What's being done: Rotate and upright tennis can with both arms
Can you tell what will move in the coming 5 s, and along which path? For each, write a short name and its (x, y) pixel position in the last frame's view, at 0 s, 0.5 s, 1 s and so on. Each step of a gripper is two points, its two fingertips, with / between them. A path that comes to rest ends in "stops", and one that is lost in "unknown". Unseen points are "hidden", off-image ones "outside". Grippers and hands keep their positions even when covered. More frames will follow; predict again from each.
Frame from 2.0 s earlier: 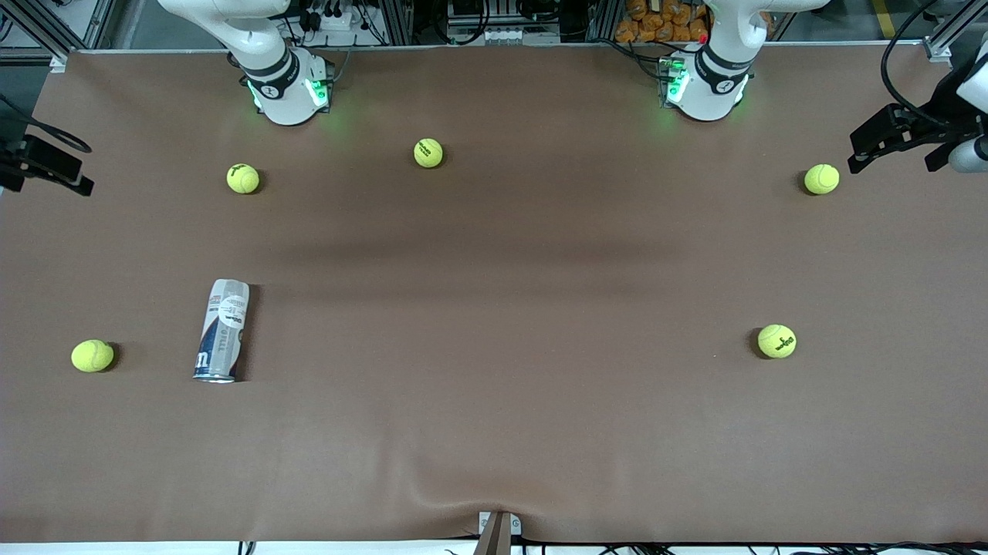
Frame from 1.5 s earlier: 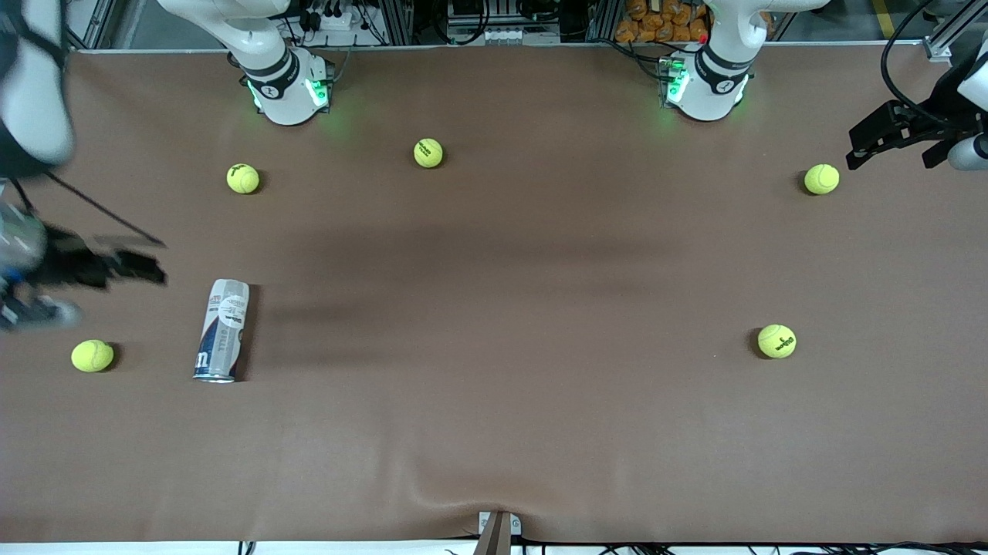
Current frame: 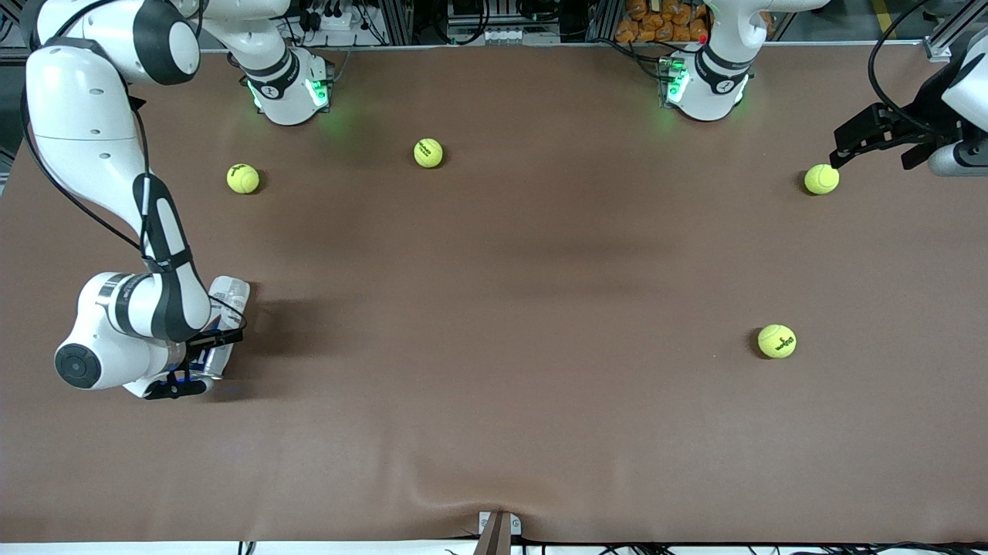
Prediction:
white and blue tennis ball can: (221, 328) (245, 336) (270, 343) (317, 345) (426, 311) (469, 296) (478, 296) (483, 295) (484, 289) (485, 283) (486, 268)
robot's left gripper: (834, 164)/(901, 163) (830, 162)/(896, 162) (829, 162)/(895, 162) (831, 162)/(897, 162) (837, 163)/(902, 162) (833, 164)/(897, 164) (833, 164)/(896, 164) (830, 167)/(893, 167) (774, 194)/(823, 199) (685, 244)/(725, 249) (620, 257)/(654, 258)
robot's right gripper: (196, 339)/(235, 334) (201, 336)/(237, 331) (225, 352)/(255, 337) (315, 356)/(334, 327) (436, 325)/(445, 290) (480, 314)/(478, 280) (487, 318)/(484, 286) (493, 318)/(489, 281) (475, 305)/(482, 265) (374, 314)/(414, 281) (215, 294)/(270, 274)

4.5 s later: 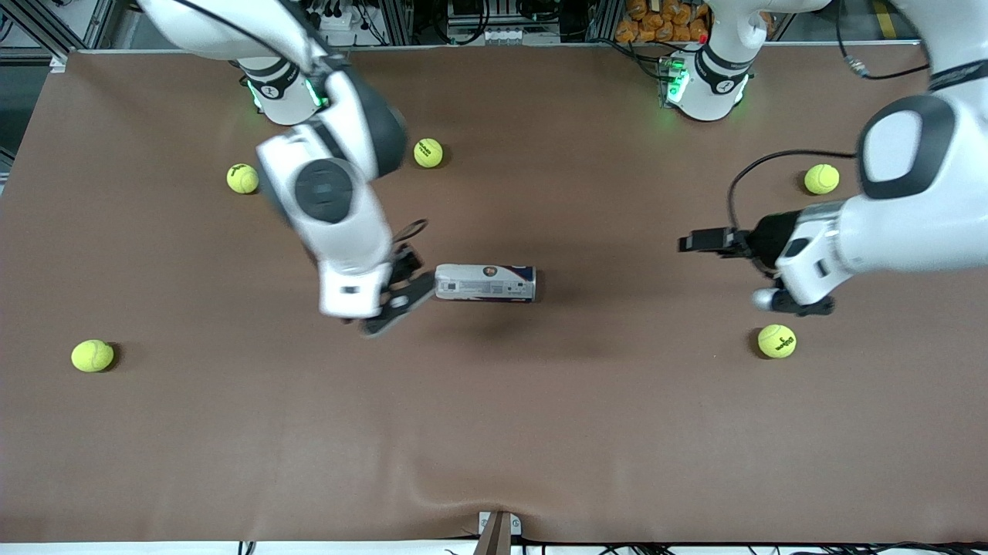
white and blue tennis ball can: (485, 282) (486, 268) (486, 261) (486, 266) (485, 273) (485, 275) stops
robot's left gripper: (678, 246)/(718, 252) (616, 256)/(651, 257) (584, 256)/(613, 252) (572, 253)/(592, 250) (562, 267)/(573, 267) (555, 278)/(562, 279) (544, 280)/(550, 282) (531, 279)/(537, 282) (519, 278)/(524, 280) (511, 277)/(513, 279) (508, 286)/(509, 286)
robot's right gripper: (364, 316)/(406, 284) (201, 289)/(258, 270) (73, 239)/(135, 233) (26, 166)/(92, 164) (22, 143)/(87, 152) outside/(70, 150) outside/(64, 163) outside/(63, 165) outside/(68, 165) stops

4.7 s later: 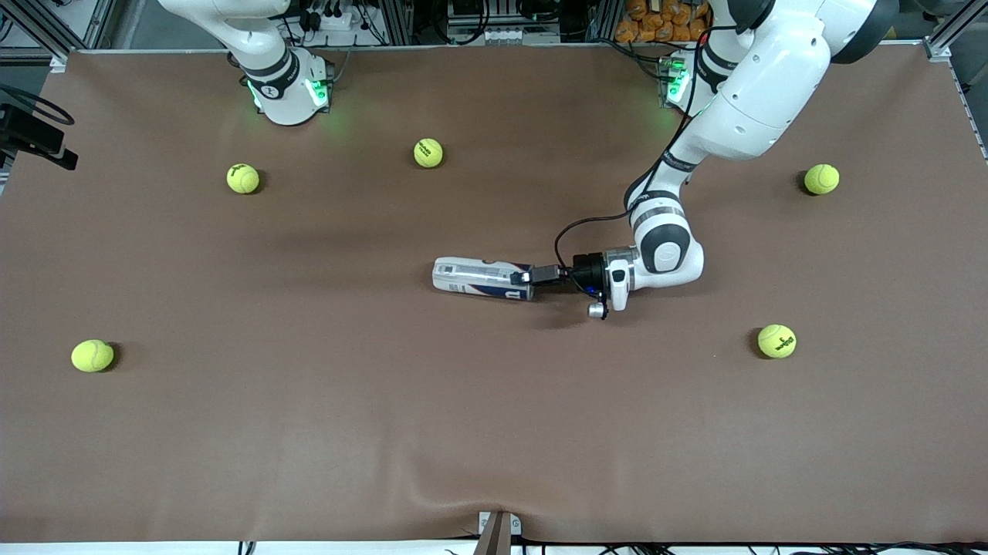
white and blue tennis ball can: (483, 279) (480, 283) (485, 293) (519, 300) (523, 291) (532, 281) (536, 271) (541, 267) (512, 250) (474, 233) (473, 233)
robot's left gripper: (510, 280)/(512, 281) (507, 288)/(508, 288) (520, 302)/(520, 302) (559, 310)/(559, 310) (556, 306)/(556, 306) (557, 296)/(558, 296) (552, 289)/(554, 288) (543, 279)/(545, 279) (506, 252)/(507, 252) (468, 236)/(470, 235) (463, 237)/(465, 236)

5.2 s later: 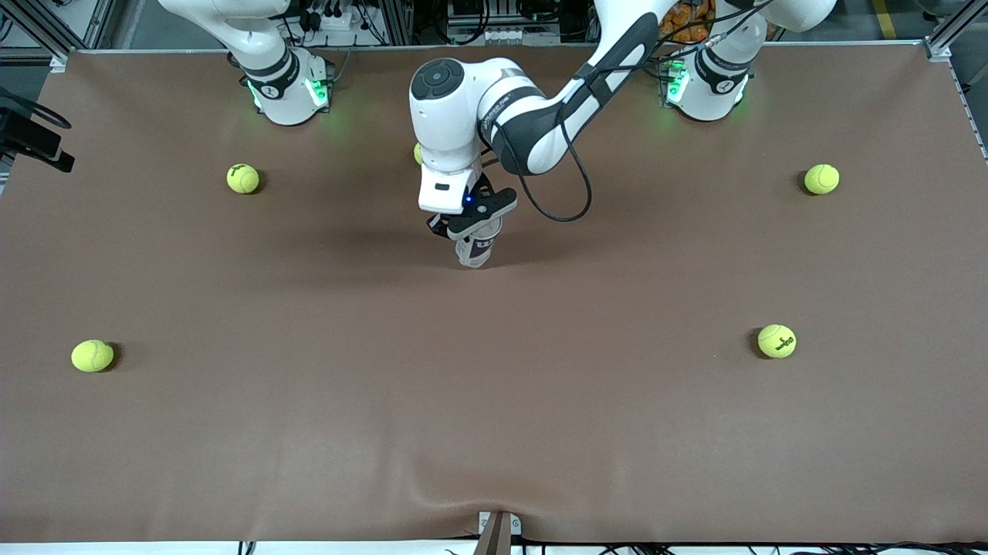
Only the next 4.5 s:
robot's left gripper: (463, 238)/(465, 236) (448, 244)/(474, 230) (449, 231)/(492, 207) (536, 225)/(584, 197) (661, 189)/(722, 170) (788, 167)/(856, 160) (804, 158)/(868, 153) (840, 156)/(906, 150) (845, 158)/(910, 150) (846, 150)/(912, 143)

